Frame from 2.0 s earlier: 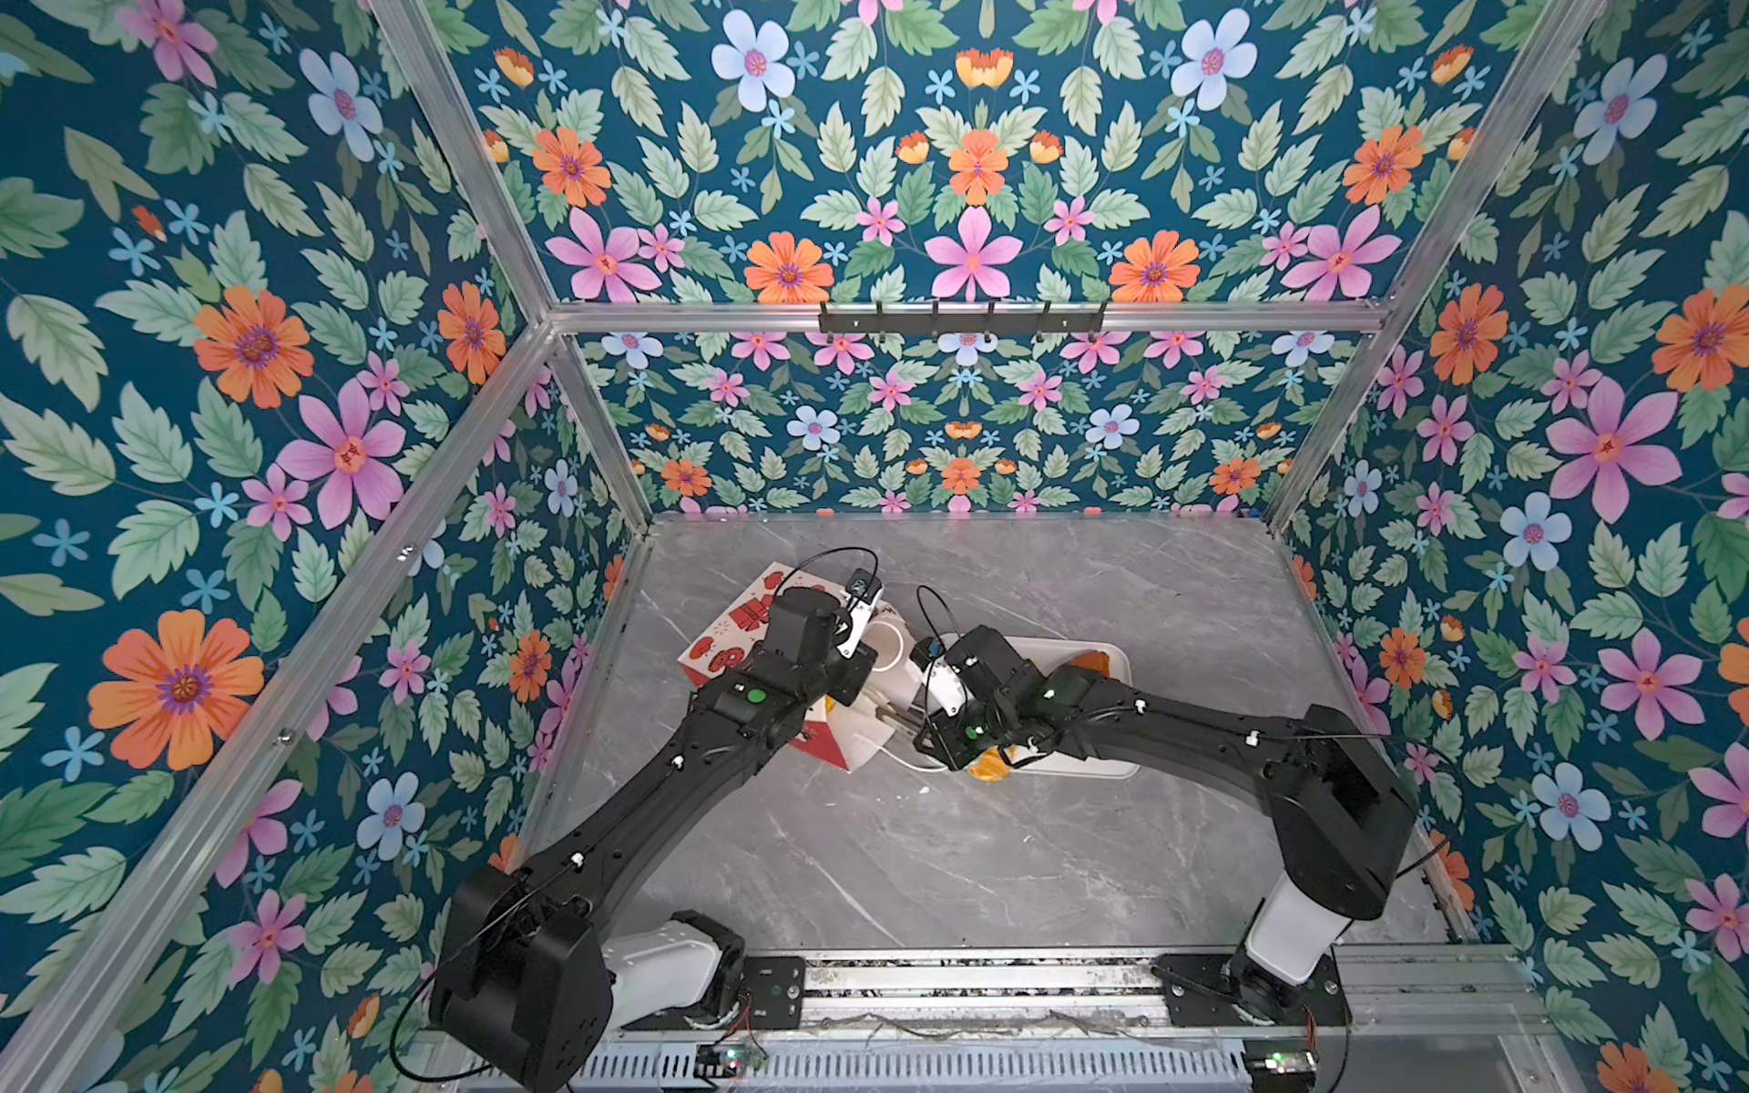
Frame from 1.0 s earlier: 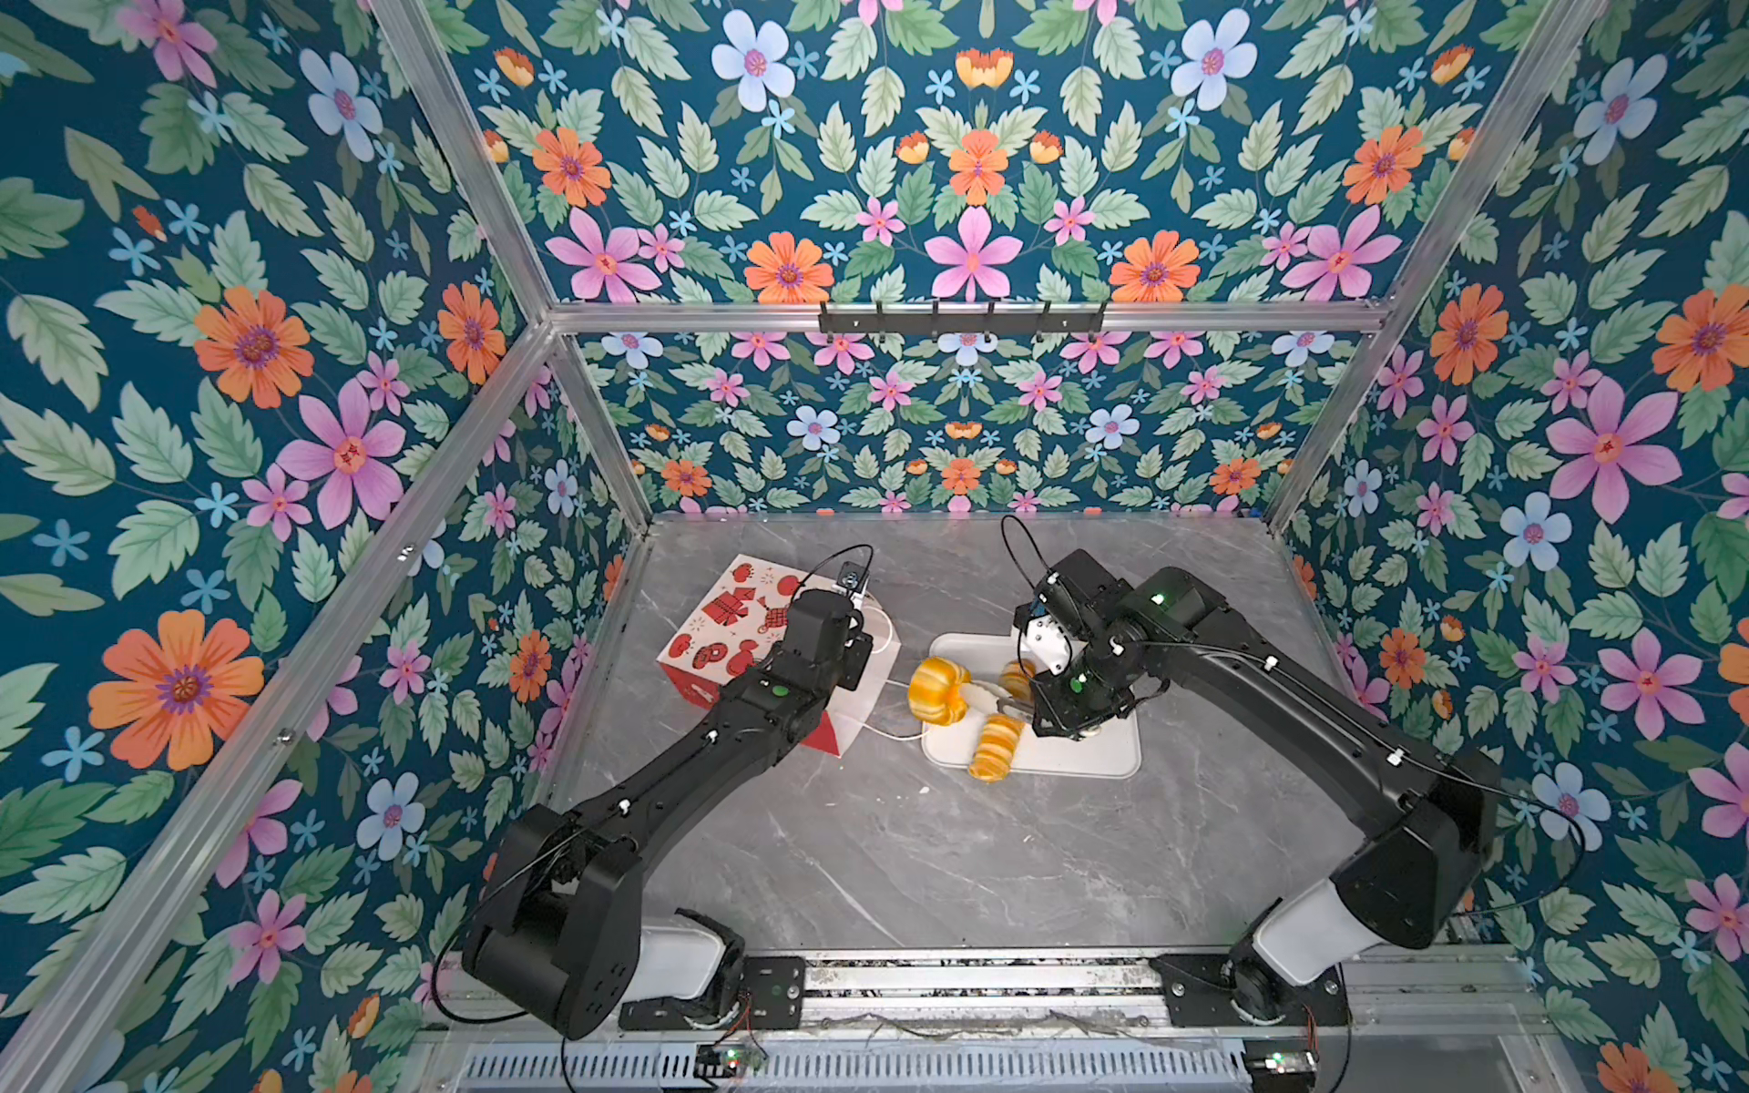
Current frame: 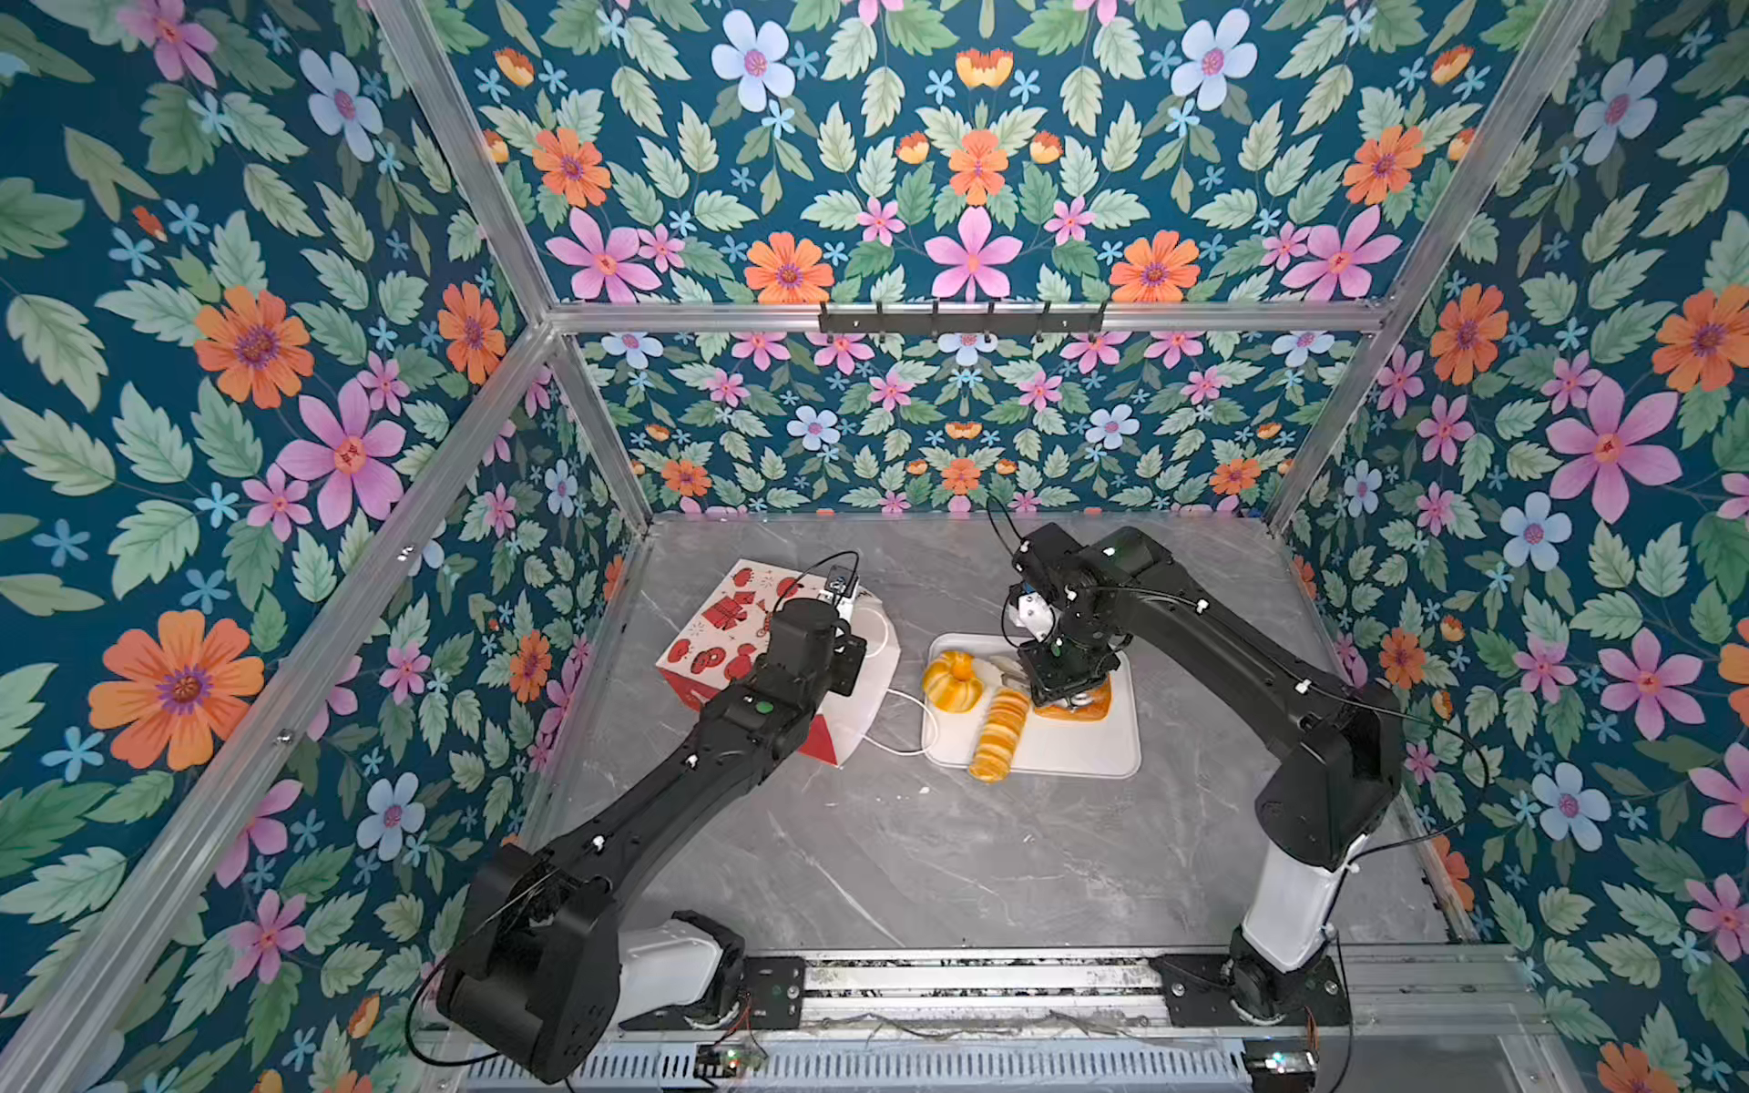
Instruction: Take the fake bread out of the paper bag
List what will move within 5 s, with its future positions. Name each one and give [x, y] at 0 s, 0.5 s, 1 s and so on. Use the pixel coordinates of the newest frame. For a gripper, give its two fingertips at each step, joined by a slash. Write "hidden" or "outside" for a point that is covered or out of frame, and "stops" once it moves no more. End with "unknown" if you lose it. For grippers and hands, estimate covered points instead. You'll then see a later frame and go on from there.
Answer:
yellow croissant: hidden hidden hidden hidden hidden hidden hidden hidden hidden [896, 609] [982, 627]
robot's right gripper: [1038, 702]/[1058, 695] [1026, 691]/[1045, 685] [977, 734]/[993, 728] [1002, 735]/[1018, 731] [973, 717]/[988, 713] [906, 695]/[923, 693] [888, 677]/[906, 676] [875, 666]/[887, 666] [905, 672]/[916, 671] [958, 681]/[970, 677] [1067, 691]/[1082, 686]

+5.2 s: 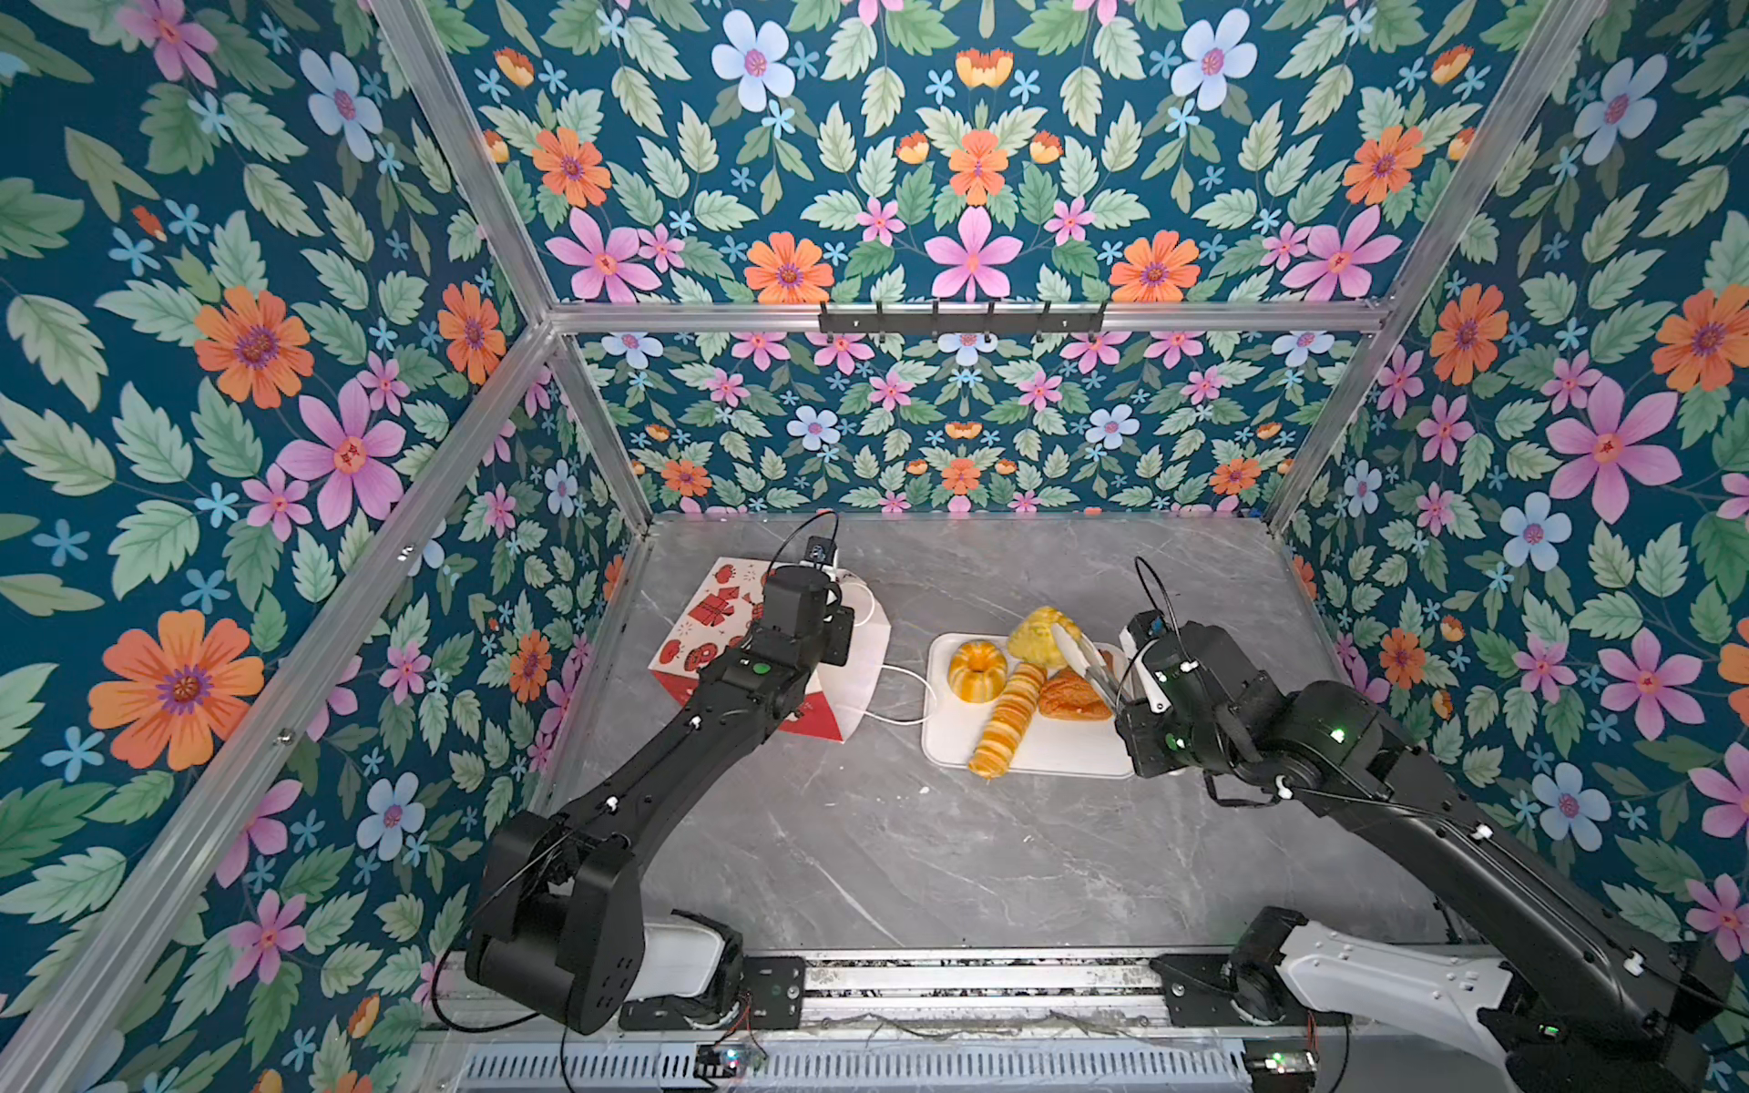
red and white paper bag: [768, 648] [768, 650] [771, 652] [773, 653] [772, 653] [771, 653] [772, 653] [773, 653] [781, 644] [810, 649] [814, 657]
yellow croissant: [1039, 639] [1123, 710] hidden hidden hidden hidden [1078, 737] [1082, 741] hidden hidden [1071, 746]
robot's left gripper: [825, 606]/[825, 606] [829, 608]/[829, 608] [835, 611]/[835, 611] [837, 614]/[837, 614] [835, 615]/[835, 615] [836, 614]/[836, 614] [835, 614]/[835, 614] [836, 609]/[836, 609] [839, 598]/[839, 598] [859, 595]/[859, 595] [869, 623]/[869, 623]
robot's right gripper: [1118, 726]/[1135, 722] [1188, 784]/[1208, 779] [1179, 786]/[1198, 780] [1126, 786]/[1146, 779] [1082, 797]/[1108, 789] [1067, 798]/[1093, 790] [1067, 813]/[1088, 809] [1075, 808]/[1095, 804] [970, 760]/[986, 755] [929, 731]/[948, 725] [914, 741]/[934, 735]

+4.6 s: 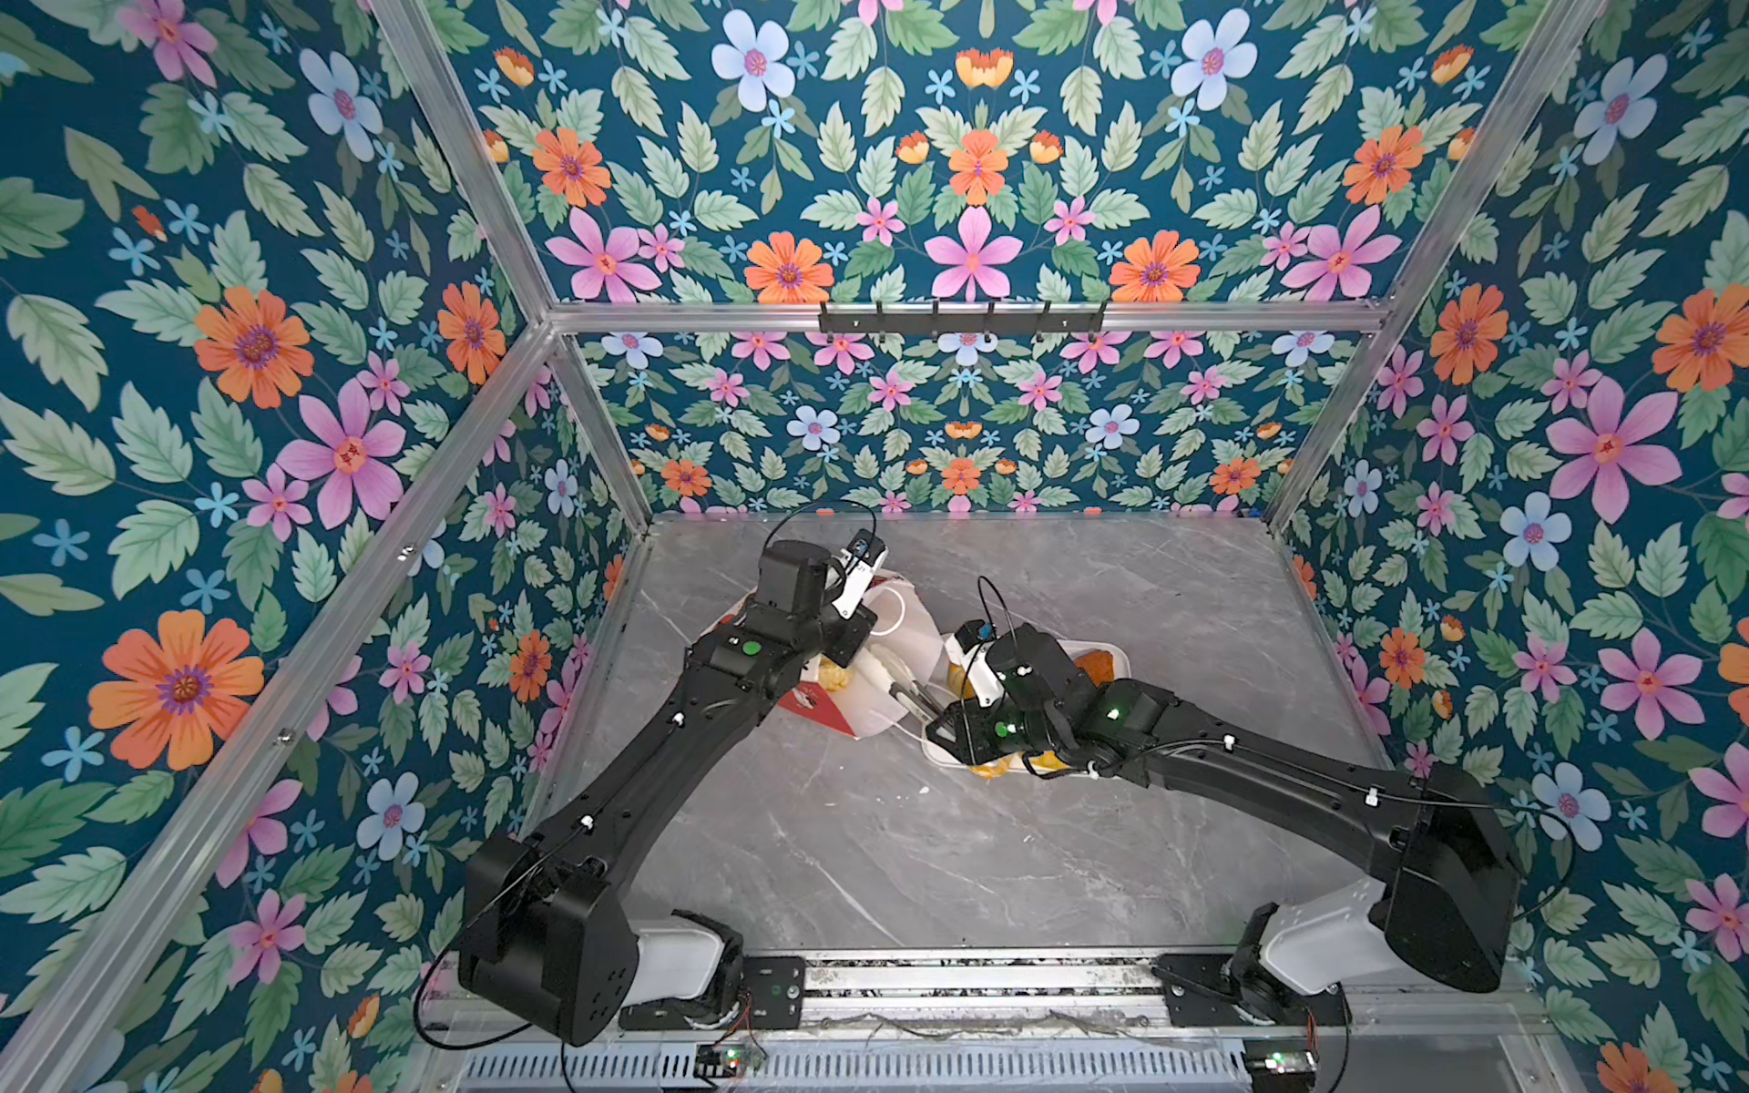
red and white paper bag: [814, 650] [814, 659] [814, 661] [814, 656] [817, 656] [812, 656] [806, 653] [779, 660] [752, 667] [730, 672] [730, 672]
small striped bread roll: [831, 672] [825, 686] [817, 691] hidden hidden [899, 664] [937, 680] [939, 697] [941, 714] [947, 723] [956, 711]
robot's left gripper: [861, 601]/[861, 601] [869, 623]/[869, 623] [873, 628]/[873, 628] [874, 629]/[874, 629] [871, 628]/[871, 628] [868, 627]/[868, 627] [858, 624]/[858, 624] [814, 630]/[814, 630] [787, 626]/[787, 626] stops
robot's right gripper: [929, 732]/[947, 727] [913, 744]/[934, 740] [904, 755]/[925, 751] [891, 743]/[906, 740] [926, 739]/[938, 736] [986, 742]/[998, 742] [1051, 762]/[1061, 767] [1055, 777]/[1063, 785] [1056, 772]/[1062, 783] [1056, 766]/[1062, 780] [1058, 744]/[1066, 766]

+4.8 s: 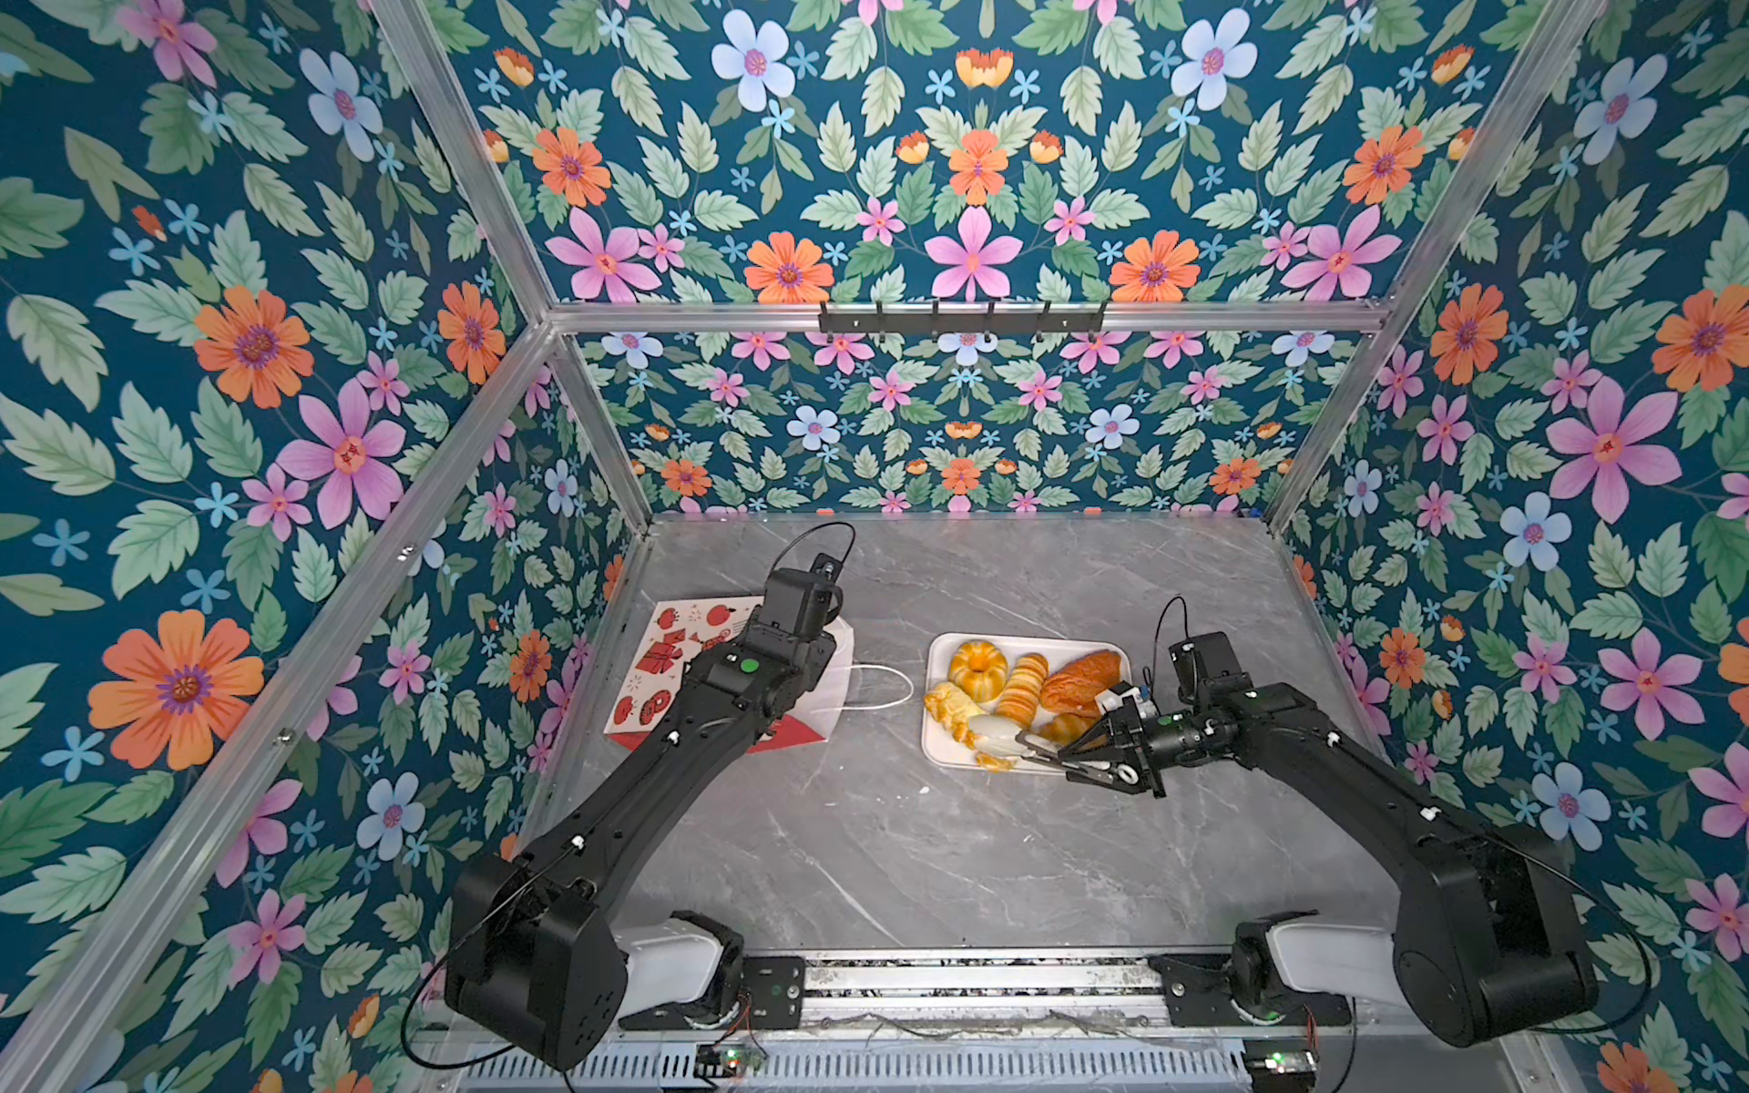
robot's right gripper: [1059, 756]/[1066, 773] [1059, 735]/[1068, 757] [1064, 740]/[1073, 762] [1056, 733]/[1071, 742] [1059, 759]/[1078, 746] [1055, 753]/[1076, 732] [1049, 768]/[1069, 746] [1047, 774]/[1066, 751] [1053, 775]/[1067, 757] [1050, 774]/[1063, 759] [1048, 794]/[1063, 783]

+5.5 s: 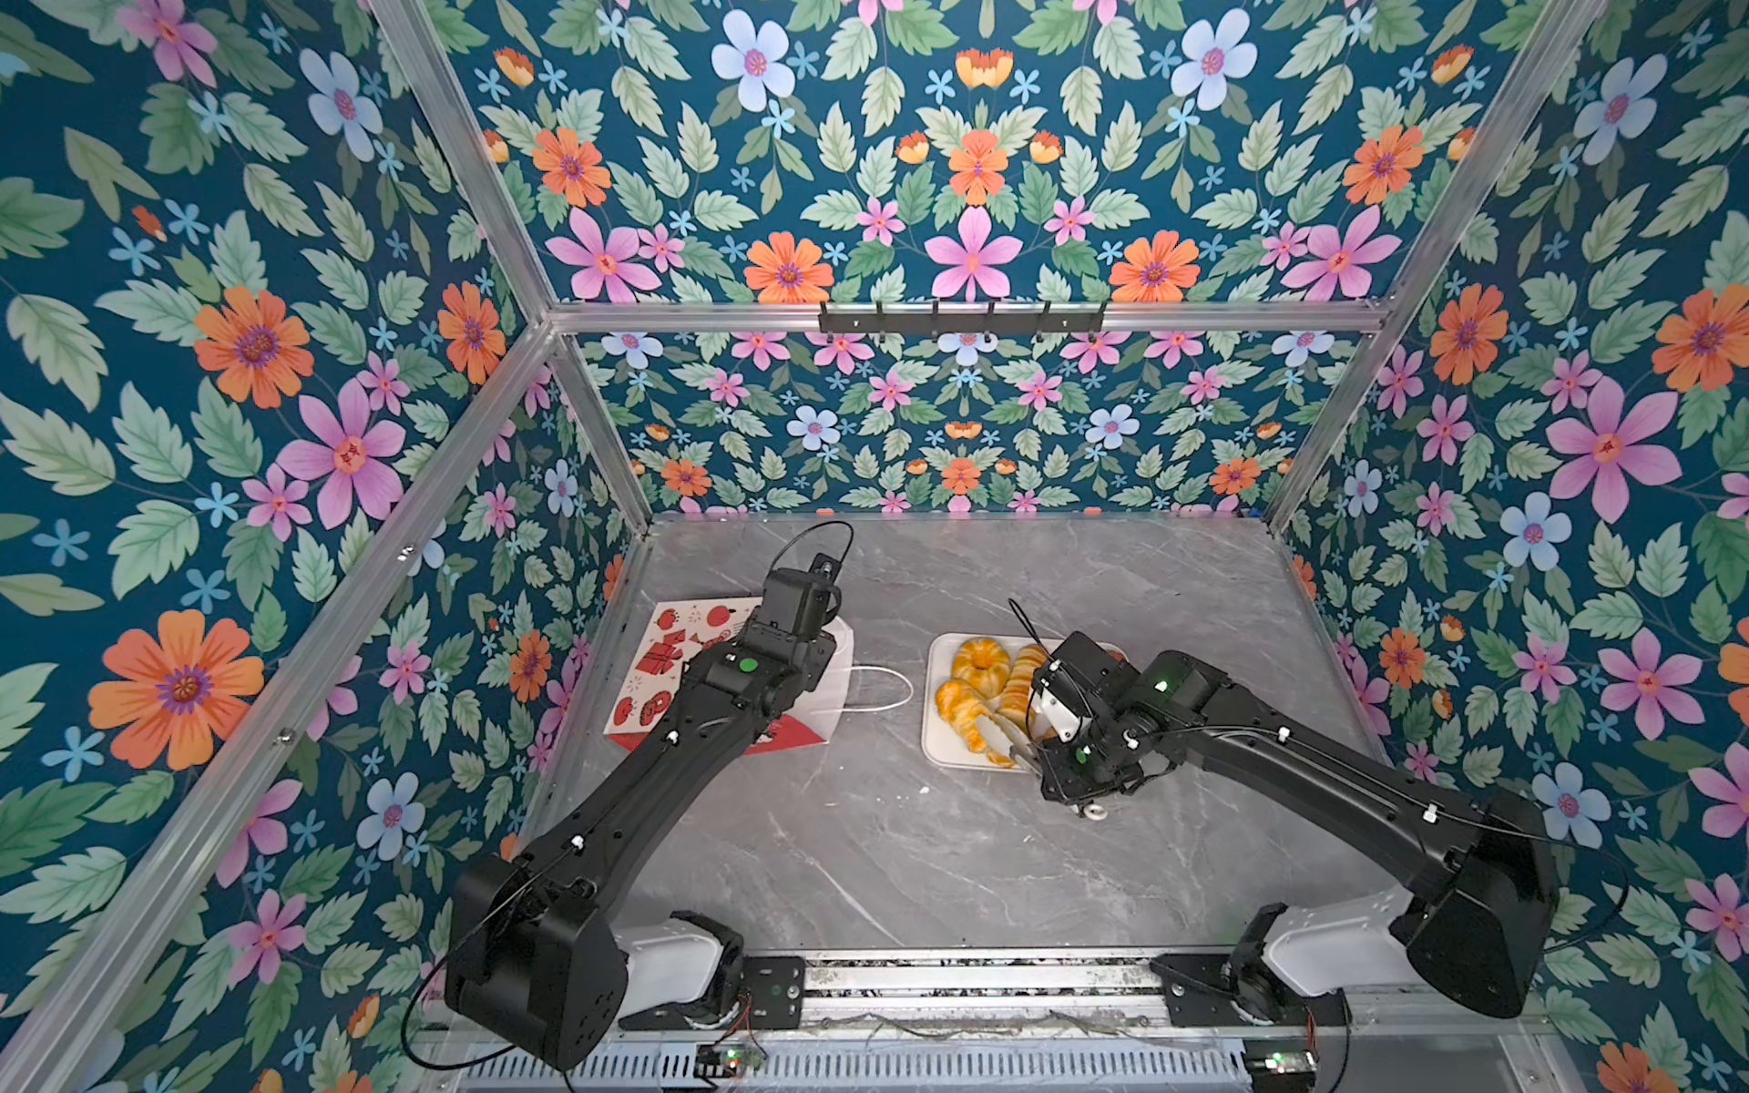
red and white paper bag: [730, 672] [730, 672] [730, 672] [730, 672] [730, 672] [730, 672] [730, 672] [747, 661] [775, 646] [785, 650] [783, 660]
robot's left gripper: [793, 631]/[793, 631] [793, 632]/[793, 632] [794, 633]/[794, 633] [794, 633]/[794, 633] [794, 634]/[794, 634] [795, 634]/[795, 634] [795, 634]/[795, 634] [809, 624]/[809, 624] [844, 606]/[844, 606] [832, 623]/[832, 623] [834, 623]/[834, 623]
robot's right gripper: [1046, 794]/[1063, 789] [1036, 794]/[1052, 792] [1034, 789]/[1059, 787] [1041, 764]/[1065, 761] [1022, 771]/[1044, 766] [1014, 779]/[1030, 776] [1026, 767]/[1051, 763] [1012, 737]/[1036, 730] [943, 732]/[964, 724] [897, 720]/[916, 713] [876, 727]/[896, 723]

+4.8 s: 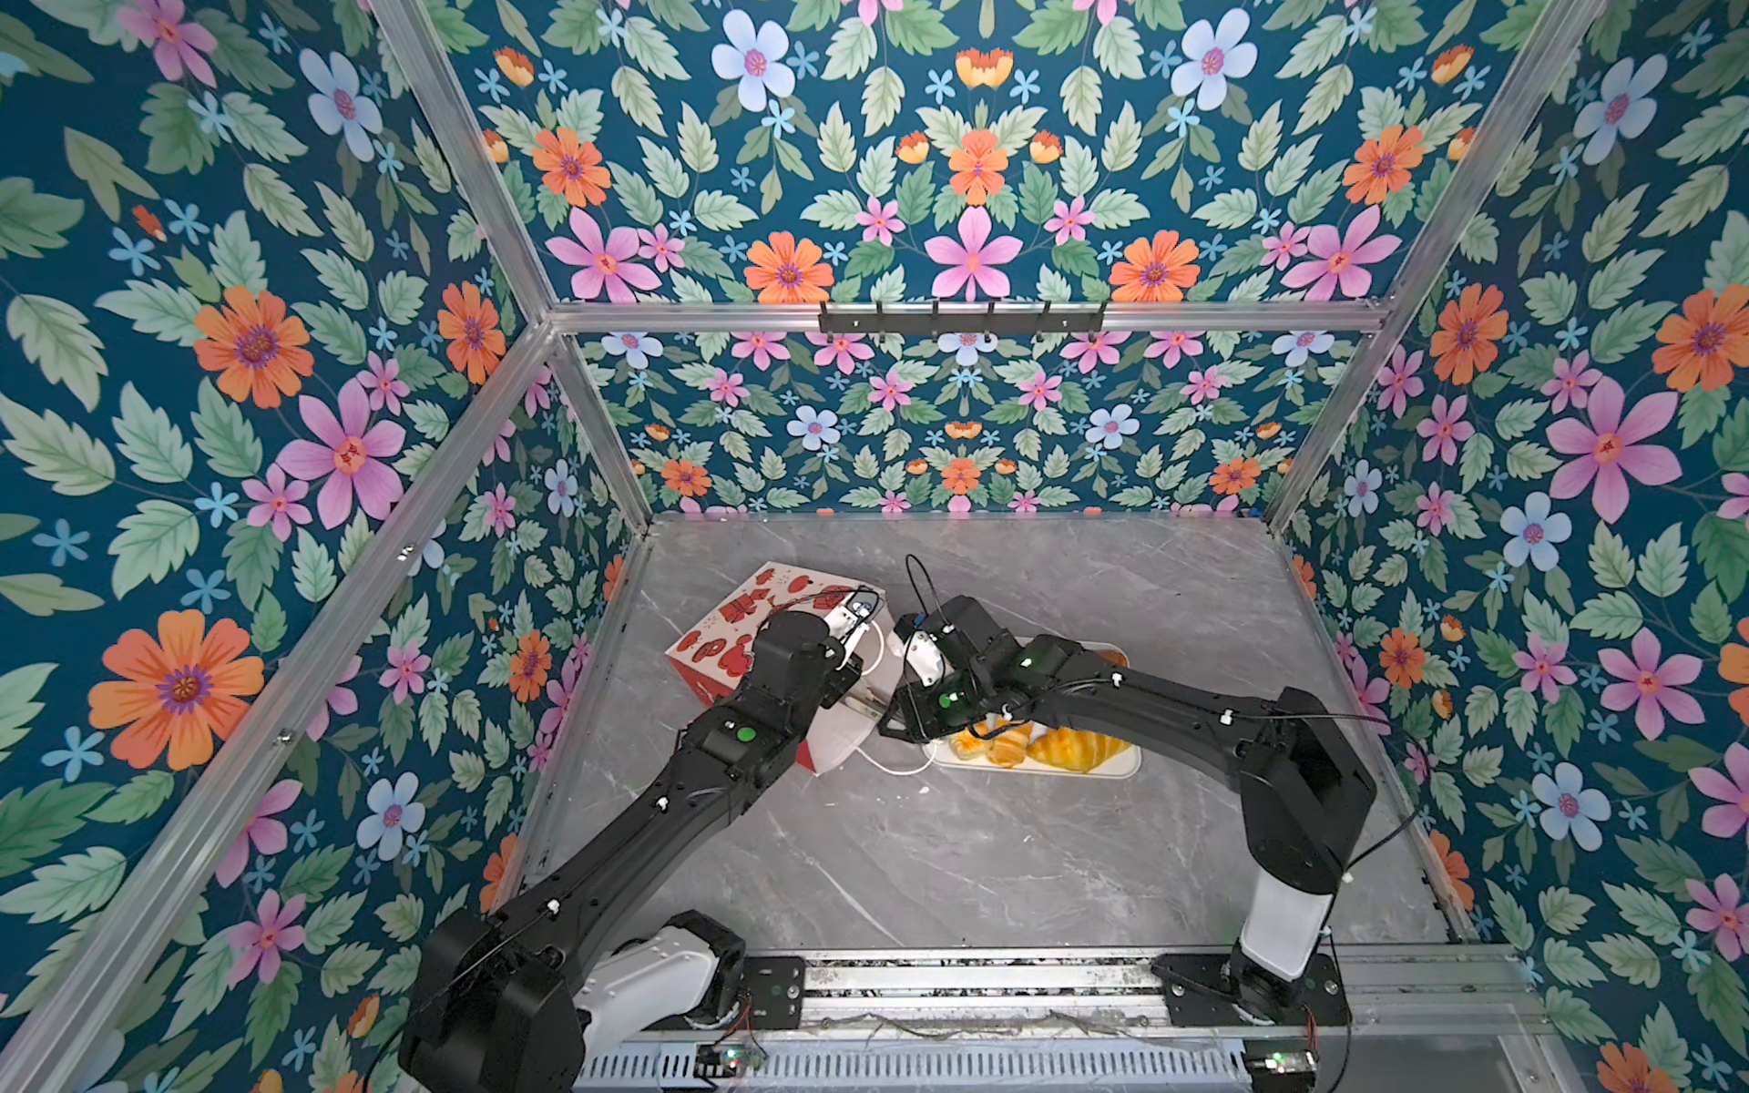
robot's right gripper: [881, 728]/[901, 722] [867, 720]/[887, 719] [872, 698]/[888, 703] [854, 679]/[869, 686] [864, 695]/[879, 702] [864, 695]/[880, 702] [845, 679]/[862, 686] [846, 692]/[855, 696] [886, 694]/[896, 697] [920, 703]/[931, 704] [954, 715]/[966, 714]

